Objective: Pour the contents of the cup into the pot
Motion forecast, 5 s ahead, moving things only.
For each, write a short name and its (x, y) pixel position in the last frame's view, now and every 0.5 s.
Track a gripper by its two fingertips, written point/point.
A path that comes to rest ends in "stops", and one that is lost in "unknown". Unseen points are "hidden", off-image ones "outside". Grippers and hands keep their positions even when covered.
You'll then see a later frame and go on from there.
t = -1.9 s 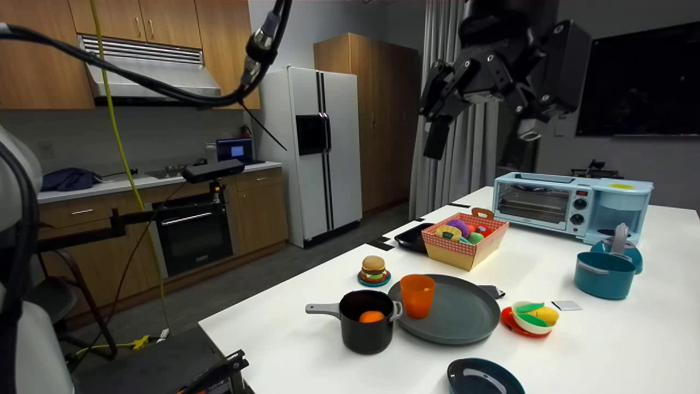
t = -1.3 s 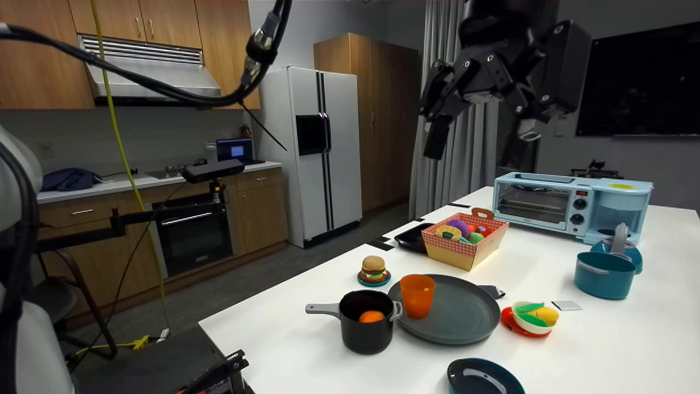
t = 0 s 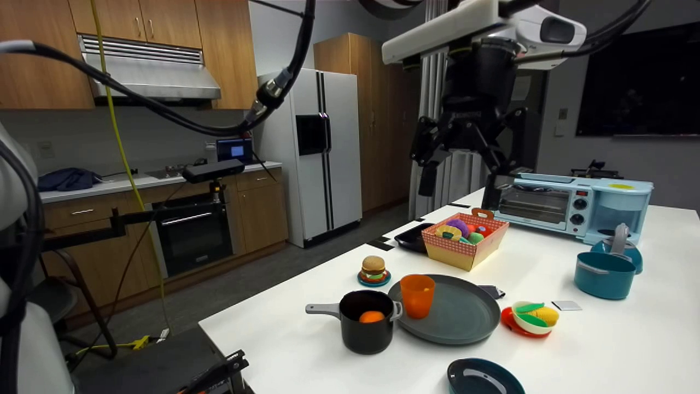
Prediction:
gripper: (490, 209)/(430, 197) (490, 233)/(430, 219) (462, 260)/(409, 247) (468, 273)/(417, 261) (484, 281)/(434, 271) (484, 293)/(433, 282) (482, 294)/(431, 283) (478, 295)/(428, 283) (468, 284)/(424, 276) (472, 286)/(430, 277) (467, 303)/(428, 295)

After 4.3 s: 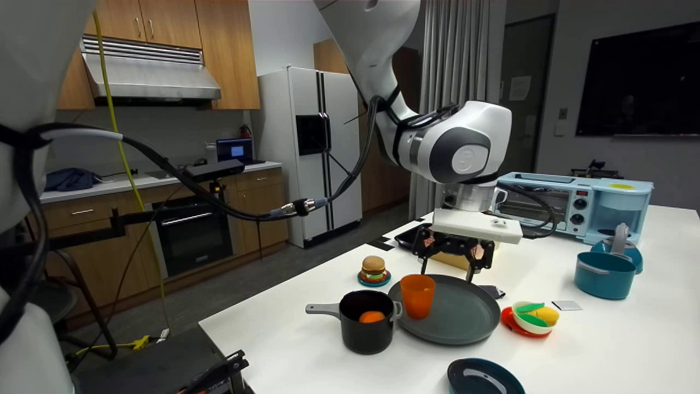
orange plastic cup: (417, 297) (417, 297) (417, 297) (417, 297) (417, 297) (417, 297) (417, 297) (421, 294) (426, 282) (429, 277) (429, 288)
gripper: (467, 282)/(425, 274) (479, 294)/(437, 286) (443, 302)/(407, 294) (443, 285)/(409, 279) (451, 283)/(416, 275) (453, 290)/(417, 280) (453, 301)/(423, 291) (444, 297)/(435, 295) (443, 283)/(442, 283) (447, 274)/(445, 273) (451, 294)/(449, 293)

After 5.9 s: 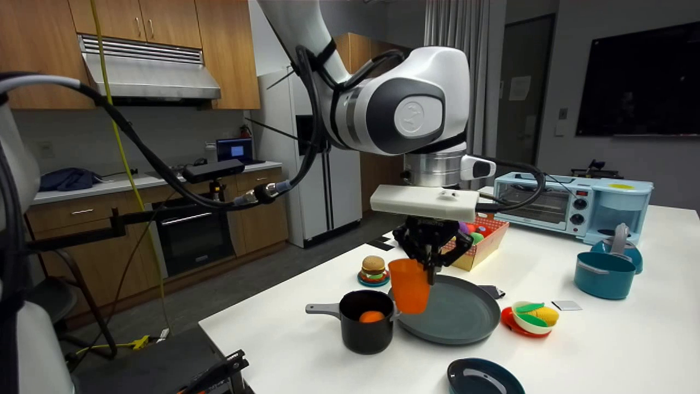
orange plastic cup: (410, 286) (404, 297) (401, 296) (396, 293) (391, 291) (389, 290) (394, 290) (396, 284) (398, 282) (399, 279) (401, 277)
gripper: (432, 282)/(429, 282) (426, 288)/(423, 288) (421, 283)/(419, 283) (415, 283)/(413, 284) (403, 268)/(401, 269) (409, 274)/(407, 275) (411, 273)/(409, 274) (414, 265)/(412, 266) (418, 266)/(416, 268) (414, 263)/(412, 265) (415, 258)/(414, 260)

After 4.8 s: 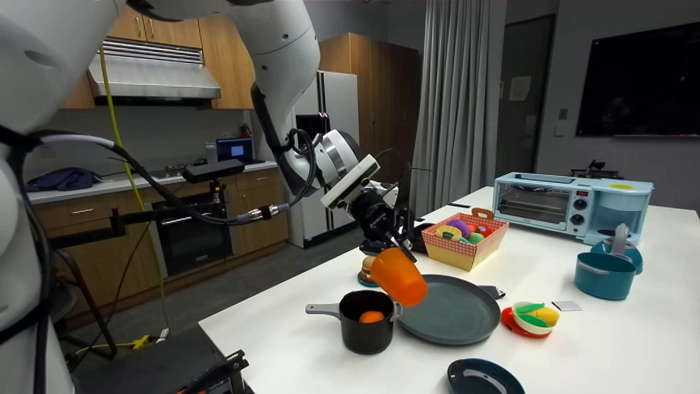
orange plastic cup: (399, 277) (403, 276) (405, 273) (406, 268) (410, 264) (411, 263) (411, 266) (419, 272) (421, 277) (405, 269) (401, 281)
yellow toy fry: hidden hidden hidden (401, 297) (423, 318) (432, 327) stops
yellow toy fry: hidden hidden hidden (391, 287) (426, 291) (443, 291) stops
gripper: (414, 259)/(412, 261) (418, 258)/(416, 260) (420, 255)/(418, 257) (421, 250)/(419, 252) (425, 246)/(423, 247) (425, 244)/(424, 246) (425, 252)/(423, 254) (438, 257)/(436, 258) (443, 268)/(441, 268) (427, 265)/(425, 264) (417, 267)/(415, 266)

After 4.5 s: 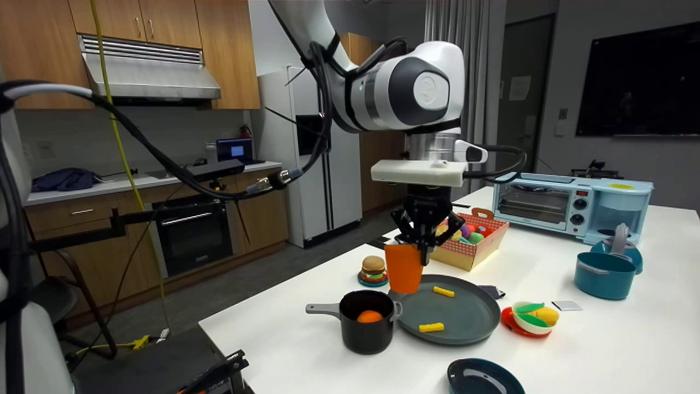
orange plastic cup: (404, 268) (400, 282) (397, 296) (415, 322) (422, 339) (419, 344) (415, 350) stops
gripper: (426, 264)/(424, 264) (418, 268)/(415, 267) (418, 298)/(416, 297) (438, 327)/(435, 325) (444, 344)/(442, 343) (448, 348)/(436, 342) (463, 351)/(422, 331) (455, 338)/(408, 312) (452, 315)/(403, 287) (444, 308)/(393, 285) (434, 281)/(383, 263)

